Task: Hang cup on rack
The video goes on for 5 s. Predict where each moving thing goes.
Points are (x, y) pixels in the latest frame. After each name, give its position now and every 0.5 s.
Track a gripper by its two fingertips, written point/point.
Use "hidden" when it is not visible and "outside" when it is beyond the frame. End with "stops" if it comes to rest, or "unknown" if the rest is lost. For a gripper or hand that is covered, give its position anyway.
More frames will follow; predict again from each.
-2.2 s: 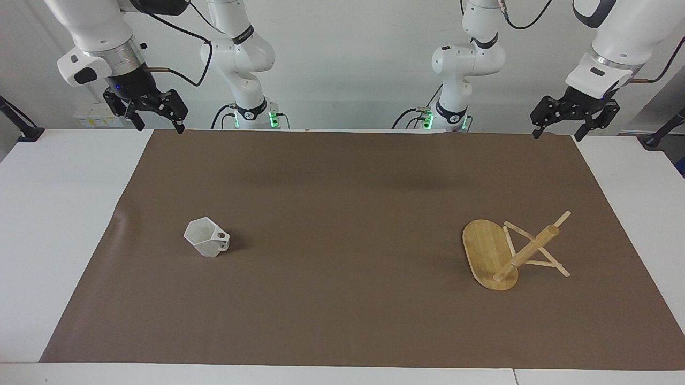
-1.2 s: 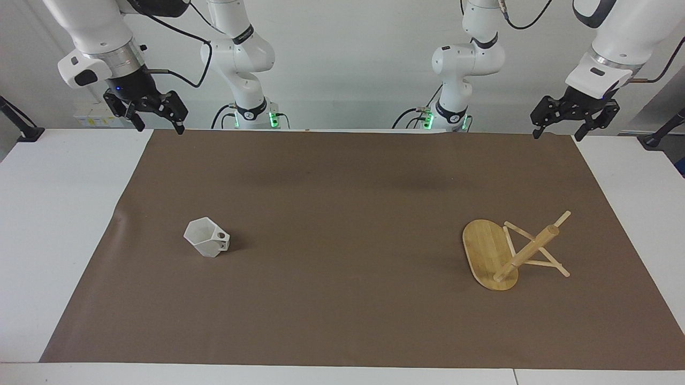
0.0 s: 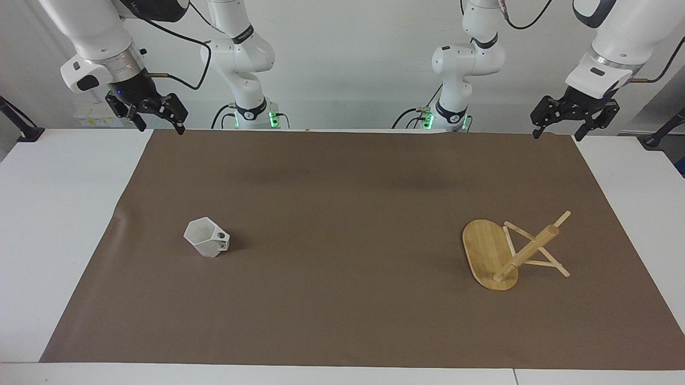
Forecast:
white faceted cup: (207, 237) (207, 237) (207, 237) (207, 237) (207, 237) (207, 237) (207, 237) (206, 237) (208, 237) (235, 236) (284, 219)
robot's right gripper: (145, 129)/(180, 132) (144, 143)/(179, 146) (153, 181)/(187, 184) (162, 219)/(194, 223) (168, 229)/(198, 233) (171, 231)/(197, 234) (175, 231)/(198, 234) (186, 232)/(193, 233) (189, 232)/(191, 232) (219, 232)/(220, 232) (270, 219)/(271, 218)

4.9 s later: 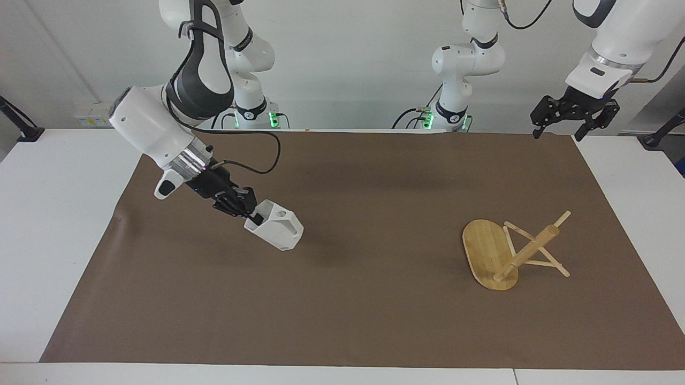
white faceted cup: (275, 226) (322, 193) (362, 172) (392, 166) (402, 163) (409, 160) stops
robot's left gripper: (539, 135)/(578, 136) (538, 135)/(578, 136) (535, 135)/(575, 147) (517, 143)/(551, 165) (491, 148)/(518, 173) (467, 161)/(490, 189) (441, 156)/(459, 184) (430, 156)/(446, 183) (415, 161)/(433, 187) (410, 159)/(428, 185) (408, 158)/(426, 184)
robot's right gripper: (260, 222)/(261, 222) (307, 196)/(308, 195) (345, 179)/(346, 178) (377, 173)/(378, 172) (384, 170)/(385, 169) stops

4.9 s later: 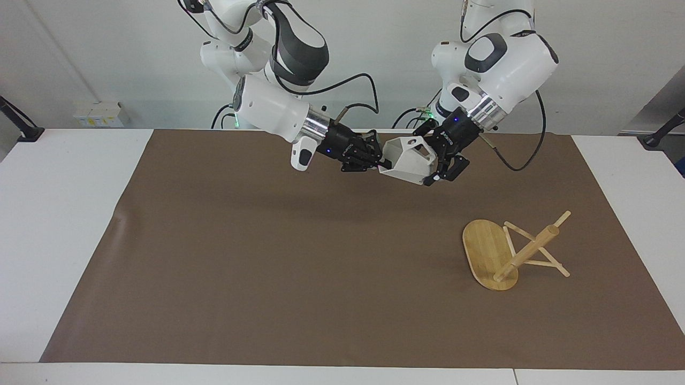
white faceted cup: (408, 159) (407, 159) (406, 160) (406, 161) (410, 163) (434, 173) (447, 184) (457, 196) (461, 201) (463, 216) (474, 229)
robot's left gripper: (408, 158)/(426, 184) (409, 162)/(423, 183) (409, 163)/(422, 183) (409, 163)/(422, 183) (413, 165)/(426, 184) (437, 173)/(455, 193) (447, 180)/(468, 198) (456, 185)/(480, 200) (460, 190)/(484, 203) (458, 204)/(483, 215) (465, 216)/(491, 225)
robot's right gripper: (388, 168)/(390, 167) (388, 168)/(389, 167) (387, 169)/(389, 167) (382, 173)/(393, 164) (371, 177)/(394, 158) (344, 195)/(370, 178) (290, 210)/(321, 197) (232, 191)/(267, 181) (196, 163)/(231, 156) (154, 142)/(191, 141) (128, 143)/(164, 145)

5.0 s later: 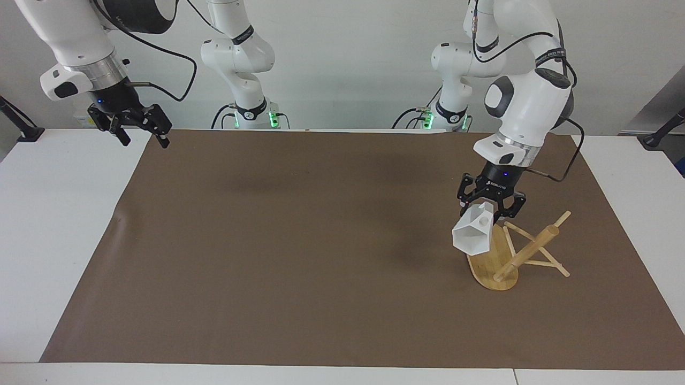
white faceted cup: (473, 229) (489, 233) (495, 236) (502, 238) (503, 239) (508, 239) (507, 241) (512, 250) stops
robot's left gripper: (464, 216)/(491, 225) (475, 219)/(501, 225) (475, 223)/(499, 227) (479, 226)/(501, 228) (480, 227)/(500, 228) (484, 228)/(503, 228) (484, 228)/(502, 229) (481, 225)/(507, 226) (493, 203)/(523, 205) (516, 157)/(553, 159) (514, 132)/(552, 134)

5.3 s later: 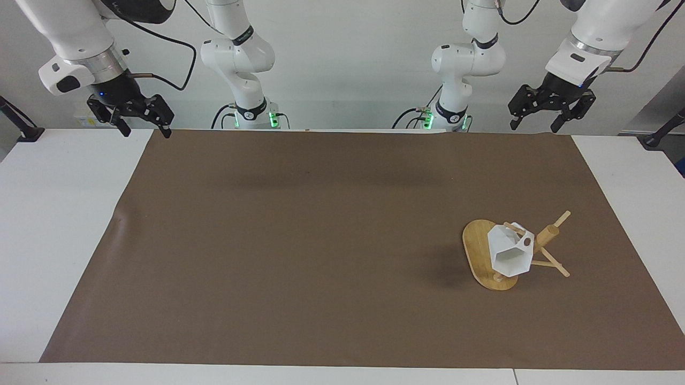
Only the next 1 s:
robot's left gripper: (516, 126)/(554, 128) (524, 128)/(561, 128) (529, 135)/(566, 134)

